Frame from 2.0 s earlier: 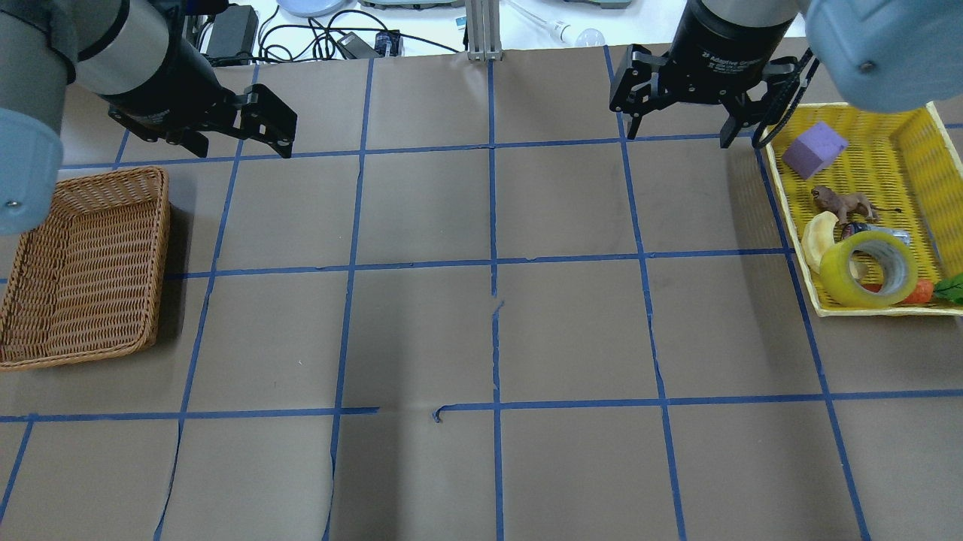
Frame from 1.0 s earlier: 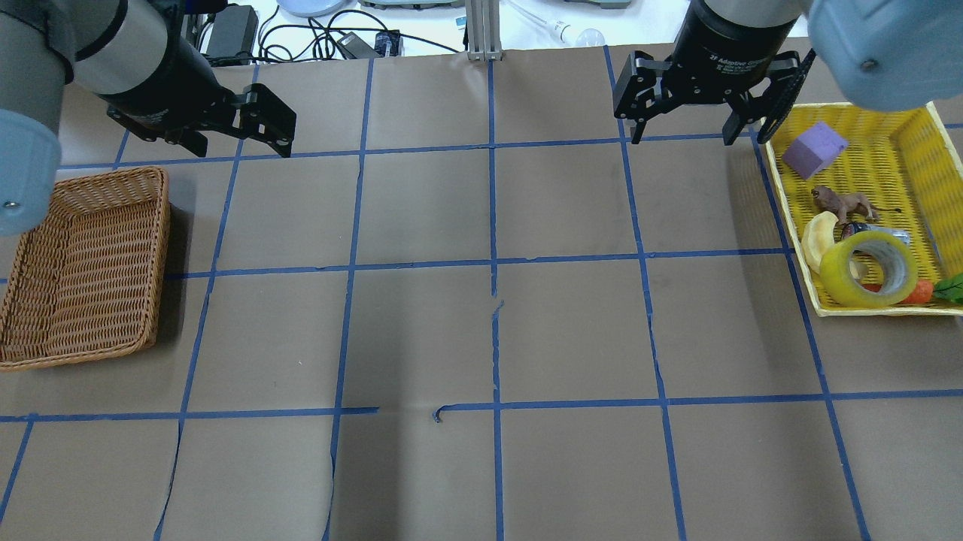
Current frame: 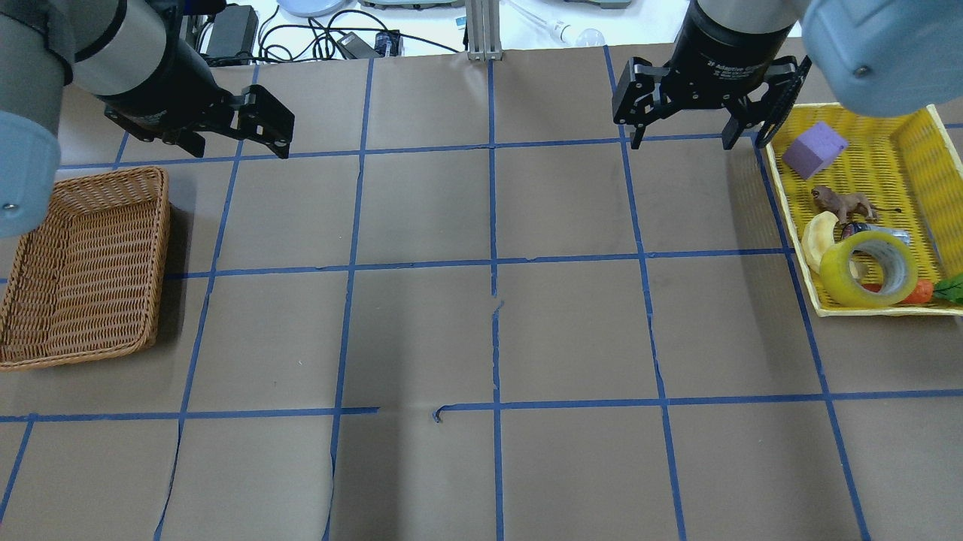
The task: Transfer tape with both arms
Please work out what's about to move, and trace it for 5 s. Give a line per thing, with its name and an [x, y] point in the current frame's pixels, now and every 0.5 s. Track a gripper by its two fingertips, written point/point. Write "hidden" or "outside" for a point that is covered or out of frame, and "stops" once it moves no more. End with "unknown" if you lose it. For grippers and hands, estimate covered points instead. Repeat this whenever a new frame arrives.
robot's right gripper: [637, 142]/[721, 143] [636, 143]/[721, 144] [637, 143]/[721, 144] [637, 143]/[722, 144] [638, 144]/[723, 144] [638, 144]/[723, 144] [643, 142]/[728, 140] [701, 136]/[781, 124] [836, 146]/[908, 129] [923, 184]/outside [887, 232]/[939, 215]

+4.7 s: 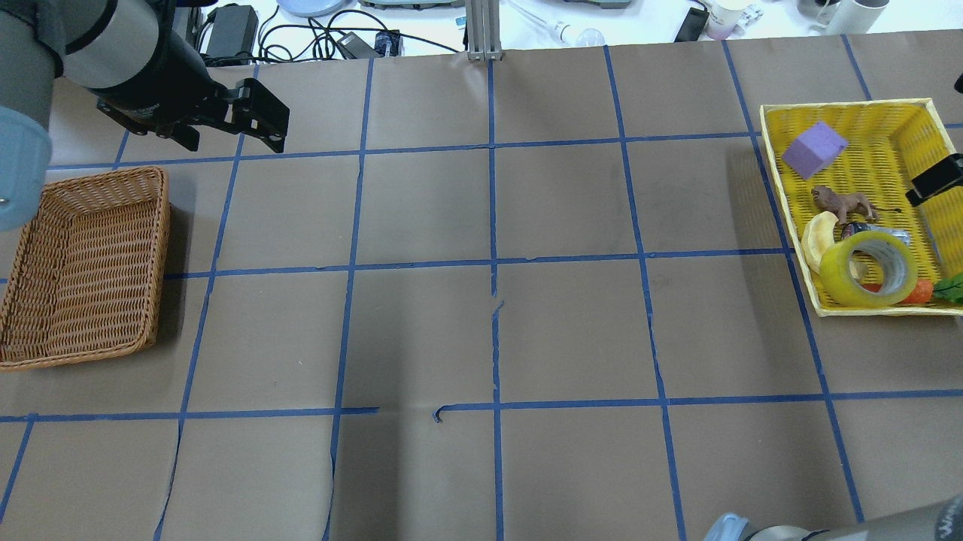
yellow tape roll: [868, 270] [866, 266] [863, 262] [862, 257] [873, 223] [831, 166] [686, 144] [566, 161] [498, 191] [494, 202] [495, 203]
robot's right gripper: [914, 198]/outside [881, 240]/[930, 224] [870, 251]/[907, 239] [880, 247]/[893, 242] [900, 226]/[913, 222] [869, 151]/[882, 147] [709, 134]/[723, 132] [579, 149]/[591, 148] [520, 186]/[532, 185] [512, 195]/[533, 193] [514, 155]/[567, 147]

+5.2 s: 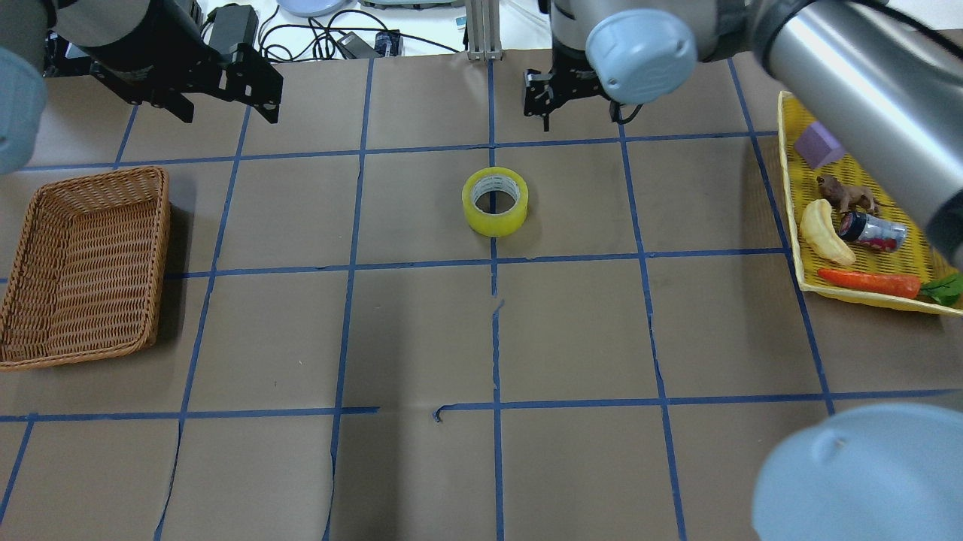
yellow tape roll: [495, 203] [495, 203] [495, 203] [495, 203] [495, 203] [495, 203] [489, 200] [467, 187] [409, 167] [285, 158] [116, 204]
robot's left gripper: [193, 117]/[271, 116] [268, 122]/[333, 117] [371, 137]/[427, 131] [416, 169]/[467, 165] [428, 182]/[477, 180] [434, 187]/[479, 184] [446, 194]/[471, 193] [448, 189]/[459, 188] [376, 162]/[388, 162] [257, 147]/[270, 147] [78, 192]/[90, 194]
robot's right gripper: [546, 126]/[608, 118] [640, 113]/[719, 107] [654, 133]/[737, 129] [674, 111]/[759, 109] [695, 97]/[782, 94] stops

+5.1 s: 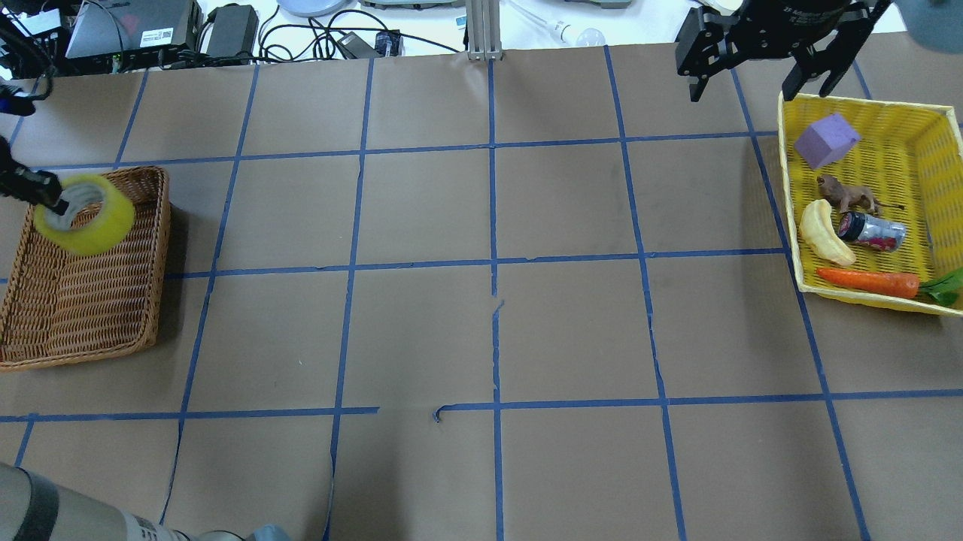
yellow tape roll: [84, 215] [60, 255] [101, 253] stops
robot's left gripper: [51, 205]/[63, 207] [29, 249]/[40, 250] [67, 246]/[79, 247] [44, 229]/[80, 233] [60, 161]/[115, 172] [126, 139]/[189, 147] [188, 157]/[257, 157] [204, 168]/[281, 169] [204, 175]/[283, 175] stops

